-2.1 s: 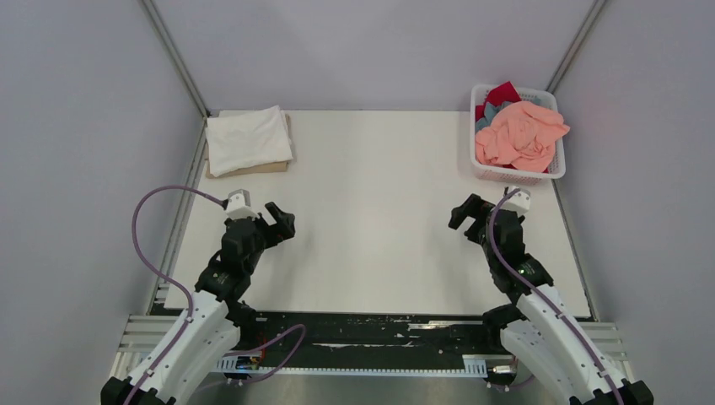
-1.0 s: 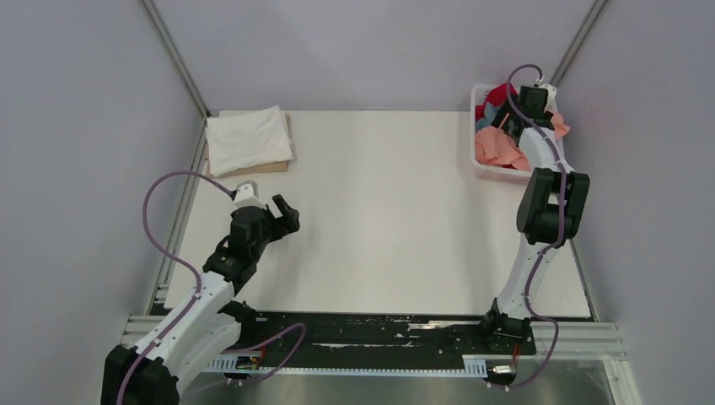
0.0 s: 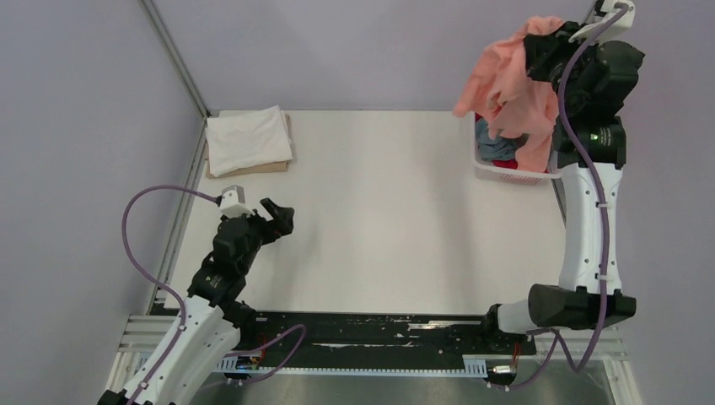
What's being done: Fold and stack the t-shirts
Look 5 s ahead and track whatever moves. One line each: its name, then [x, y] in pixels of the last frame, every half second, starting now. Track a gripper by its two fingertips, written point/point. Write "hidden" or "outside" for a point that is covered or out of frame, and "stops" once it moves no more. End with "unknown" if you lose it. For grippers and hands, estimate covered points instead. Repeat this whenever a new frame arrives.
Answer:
salmon pink t-shirt: [516, 92] [394, 132] [358, 182] [370, 209] [370, 209] [371, 209] [375, 207] [381, 201] [388, 190] [390, 202] [416, 254]
robot's left gripper: [264, 217]/[291, 208] [261, 227]/[286, 215] [255, 239]/[281, 225] [273, 251]/[299, 238] [296, 262]/[319, 253] [319, 257]/[327, 255] [322, 255]/[322, 255] [289, 232]/[289, 232] [257, 163]/[257, 163] [184, 133]/[184, 133] [162, 149]/[162, 149]
robot's right gripper: [529, 39]/[531, 39] [401, 79]/[403, 78] [401, 128]/[403, 127] [437, 192]/[470, 199] [429, 228]/[461, 236] [416, 231]/[445, 239] [409, 237]/[415, 238] [460, 203]/[461, 203] [508, 140]/[509, 141] [621, 123]/[622, 123] [690, 122]/[691, 122]

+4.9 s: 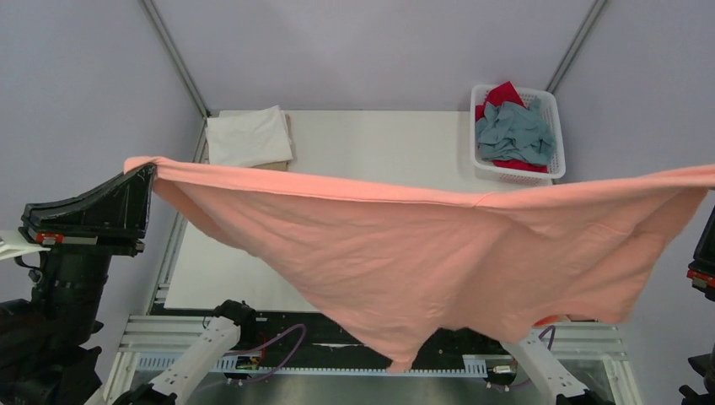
salmon pink t-shirt: [430, 253] [378, 256] [382, 255] [377, 243] [375, 240] [374, 239] [374, 237] [374, 231] stops
robot's left gripper: [150, 155]/[150, 155] [256, 135]/[256, 135] [288, 176]/[288, 176] [285, 159]/[286, 159] [271, 150]/[297, 140] [277, 162]/[306, 152] [300, 230]/[328, 223] stops
robot's right gripper: outside [527, 109]/[529, 109] [465, 157]/[466, 157] [450, 142]/[451, 143] [428, 116]/[452, 125] [400, 163]/[426, 172] [388, 170]/[413, 182] [391, 138]/[415, 150] [390, 117]/[415, 123] [400, 148]/[426, 158] [390, 123]/[414, 134]

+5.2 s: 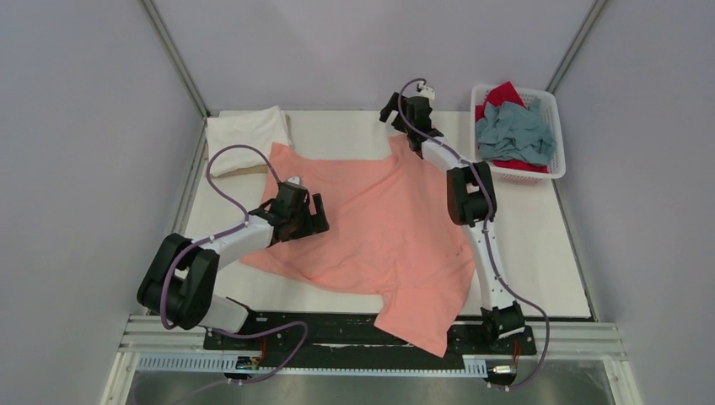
robot's left gripper: [301, 234]/[328, 227] [302, 234]/[329, 227] [303, 228]/[330, 220] [304, 217]/[331, 209] [303, 236]/[332, 230] [276, 267]/[306, 257] [253, 288]/[279, 267] [248, 297]/[266, 273] [246, 283]/[255, 273] [253, 267]/[253, 267] [260, 261]/[260, 261]
robot's right gripper: [383, 112]/[406, 121] [410, 152]/[438, 160] [418, 172]/[446, 180] [427, 159]/[454, 167] [394, 191]/[425, 194] [399, 213]/[429, 219] [403, 213]/[432, 219] [412, 205]/[444, 213] [432, 223]/[466, 231] [425, 255]/[460, 256] [416, 318]/[444, 307]

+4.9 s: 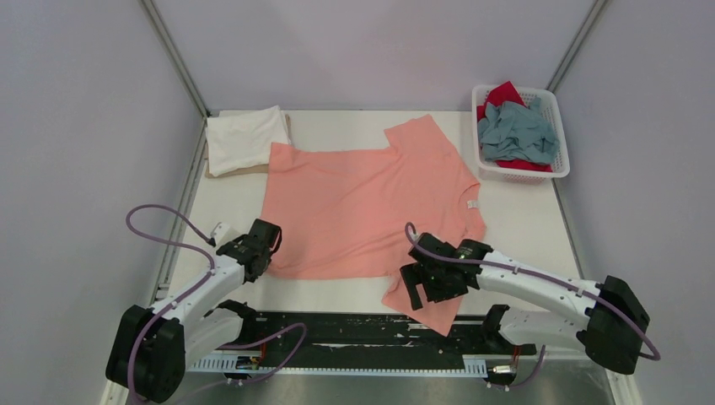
salmon pink t-shirt: [378, 216] [378, 216] [377, 218] [375, 223] [376, 224] [375, 221] [375, 208] [374, 204] stops
robot's left gripper: [258, 262]/[258, 262] [262, 261]/[262, 261] [262, 266]/[262, 266] [256, 281]/[256, 281] [256, 278]/[256, 278] [245, 274]/[245, 274] [258, 236]/[258, 236] [256, 222]/[256, 222] [251, 225]/[264, 203] [254, 212]/[273, 187] [270, 225]/[291, 204]
robot's right gripper: [414, 308]/[445, 298] [421, 320]/[446, 314] [436, 316]/[437, 316] [441, 327]/[443, 326] [449, 325]/[450, 325] [447, 295]/[448, 295] [444, 241]/[446, 241] [450, 220]/[451, 220] [440, 187]/[452, 189] [427, 195]/[458, 201] [396, 202]/[424, 206]

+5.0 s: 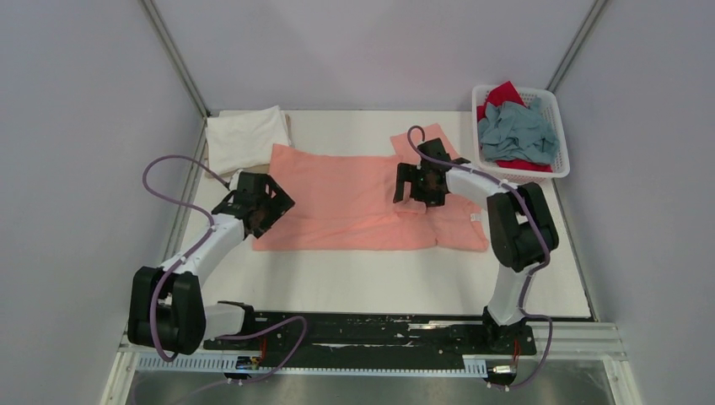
salmon pink t-shirt: [373, 199] [372, 198] [372, 198] [370, 223] [366, 234] stops
robot's left gripper: [269, 225]/[291, 204] [264, 224]/[287, 203] [290, 223]/[312, 205] [277, 251]/[299, 231] [266, 261]/[288, 241] [246, 200]/[269, 181] [244, 200]/[265, 187] [258, 191]/[269, 186] [266, 188]/[266, 188] stops
robot's right gripper: [395, 200]/[423, 204] [388, 172]/[415, 180] [420, 218]/[448, 228] [432, 248]/[460, 262] [437, 256]/[464, 273] [427, 186]/[458, 198] [426, 184]/[457, 194] [427, 184]/[458, 194] [419, 160]/[449, 168] [414, 143]/[439, 145] [420, 154]/[433, 154]

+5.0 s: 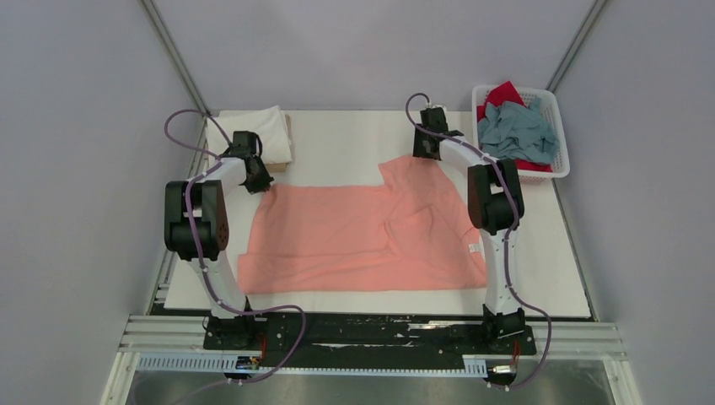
salmon pink t-shirt: [366, 234] [366, 234] [366, 237] [365, 248] [363, 254] [363, 255] [363, 255] [360, 240] [356, 220] [369, 213] [371, 213]
robot's left gripper: [268, 189]/[268, 189] [271, 187]/[271, 187] [267, 206]/[267, 206] [257, 227]/[257, 227] [244, 238]/[244, 238] [241, 250]/[251, 238] [256, 224]/[279, 203] [291, 251]/[317, 239] [312, 256]/[338, 245] [360, 258]/[385, 248] [345, 253]/[373, 249]
robot's right gripper: [421, 154]/[433, 155] [421, 159]/[422, 159] [427, 172]/[428, 172] [436, 206]/[437, 205] [451, 234]/[453, 233] [455, 254]/[462, 254] [428, 254]/[463, 263] [422, 251]/[451, 268] [402, 158]/[427, 171] [376, 126]/[397, 135] [388, 126]/[416, 132]

